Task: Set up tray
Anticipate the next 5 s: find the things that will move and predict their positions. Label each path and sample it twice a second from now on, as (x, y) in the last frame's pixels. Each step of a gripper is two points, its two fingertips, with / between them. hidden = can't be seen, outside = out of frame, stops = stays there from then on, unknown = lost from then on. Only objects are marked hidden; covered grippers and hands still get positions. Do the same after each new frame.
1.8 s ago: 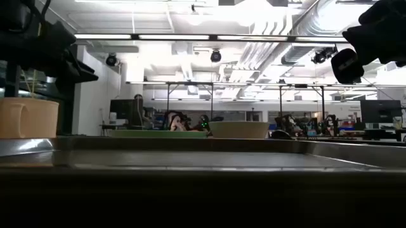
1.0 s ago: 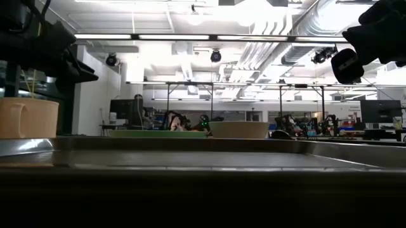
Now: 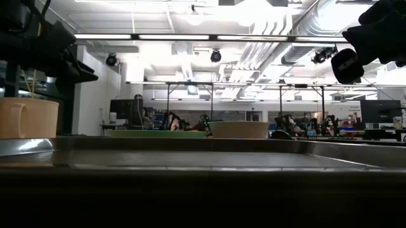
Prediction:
robot's left gripper: (89, 72)/(93, 80) (98, 69)/(101, 74) (105, 46)/(106, 47) (105, 47)/(106, 45) (105, 42)/(101, 37) (105, 47)/(101, 42) (105, 47)/(101, 42) (98, 35)/(90, 28) (77, 9)/(67, 0) (81, 12)/(67, 3) (81, 13)/(68, 4)
robot's right gripper: (349, 31)/(348, 31) (333, 34)/(333, 34) (312, 40)/(312, 40) (317, 21)/(317, 21) outside outside outside outside outside outside (276, 6)/(276, 6)

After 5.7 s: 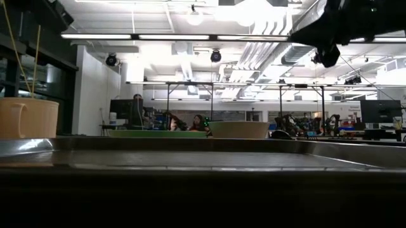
robot's left gripper: (64, 33)/(50, 21) (30, 42)/(15, 24) (2, 57)/outside (8, 77)/outside (27, 91)/(4, 87) (30, 94)/(7, 90) (26, 93)/(2, 88) (27, 93)/(3, 88) (21, 93)/outside (17, 93)/outside (13, 93)/outside
robot's right gripper: (290, 37)/(290, 37) (292, 47)/(292, 47) (292, 50)/(292, 50) (292, 51)/(292, 51) (292, 50)/(292, 50) stops

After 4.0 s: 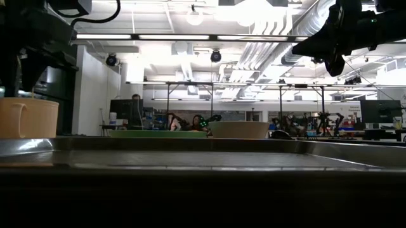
robot's left gripper: (21, 93)/outside (17, 93)/outside (13, 93)/outside (15, 93)/outside (23, 94)/(9, 90) outside outside outside outside outside (6, 111)/(9, 115)

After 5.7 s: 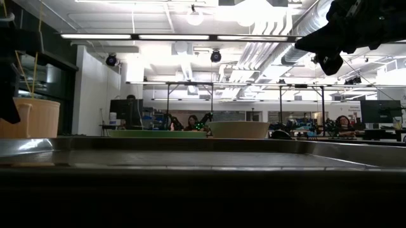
peach plastic mug: (29, 120) (30, 120) (31, 120) (31, 120) (31, 120) (30, 120) (31, 119) (38, 116) (45, 102) (64, 76) (89, 56)
robot's left gripper: (7, 119)/(11, 123) (21, 118)/(26, 123) (25, 118)/(30, 122) (28, 121)/(32, 126) (35, 120)/(39, 125) (39, 128)/(41, 130) (40, 126)/(43, 129) (43, 125)/(44, 127) (49, 118)/(51, 119) (75, 62)/(76, 62) (94, 49)/(95, 48)

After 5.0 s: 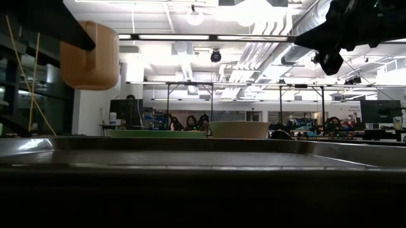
peach plastic mug: (89, 56) (93, 58) (92, 66) (89, 86) (87, 100) (82, 109) (76, 120) stops
robot's left gripper: (94, 49)/(95, 48) (95, 53)/(95, 52) (92, 63)/(92, 63) (92, 90)/(92, 90) (92, 99)/(93, 100) (88, 117)/(89, 117) (81, 124)/(82, 125) (77, 128)/(78, 130) (75, 130)/(76, 132) (75, 124)/(76, 125) (74, 121)/(76, 122)

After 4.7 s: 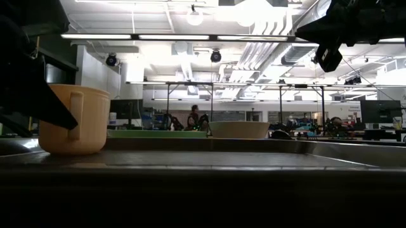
robot's left gripper: (74, 124)/(76, 126) (71, 114)/(72, 114) (45, 105)/(44, 104) (14, 37)/(7, 31) outside outside outside (29, 11)/(24, 9) (32, 40)/(29, 39) (33, 48)/(30, 47) (30, 43)/(25, 42)
robot's right gripper: (296, 30)/(296, 30) (296, 30)/(296, 30) (296, 30)/(296, 30) (295, 27)/(295, 27) (295, 26)/(295, 26) (295, 26)/(295, 26) (295, 26)/(295, 26) (295, 24)/(295, 24) (295, 18)/(295, 18) (294, 15)/(294, 15) outside

